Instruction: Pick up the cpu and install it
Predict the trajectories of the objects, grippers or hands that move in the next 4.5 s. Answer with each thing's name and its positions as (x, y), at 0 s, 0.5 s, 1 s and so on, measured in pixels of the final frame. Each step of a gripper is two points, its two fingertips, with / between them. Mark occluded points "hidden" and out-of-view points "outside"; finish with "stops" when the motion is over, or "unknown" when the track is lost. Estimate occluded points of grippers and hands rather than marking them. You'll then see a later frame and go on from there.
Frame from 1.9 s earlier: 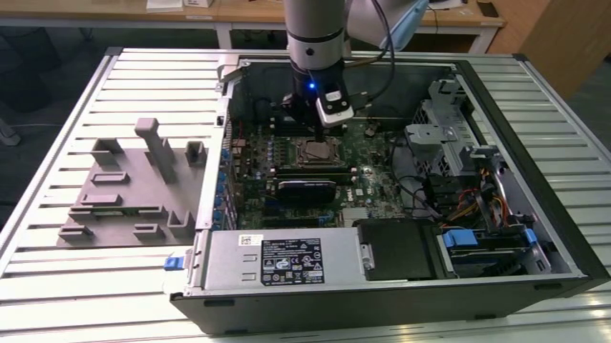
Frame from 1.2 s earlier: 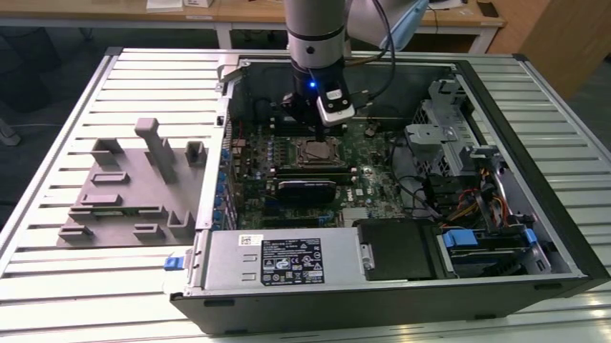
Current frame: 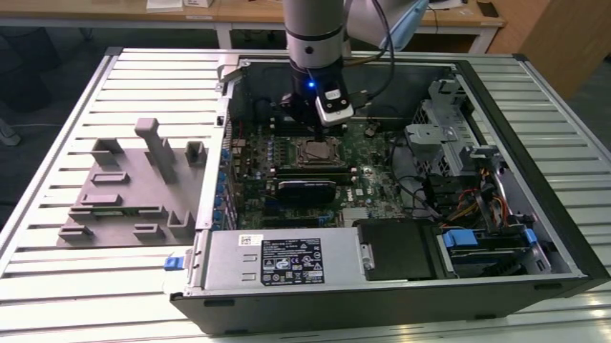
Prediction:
gripper: (320, 139)/(320, 139) (320, 139)/(319, 139) (320, 141)/(320, 141) (322, 143)/(321, 143) (322, 145)/(322, 145) (323, 147)/(323, 147) (323, 148)/(323, 148) (324, 149)/(323, 149) stops

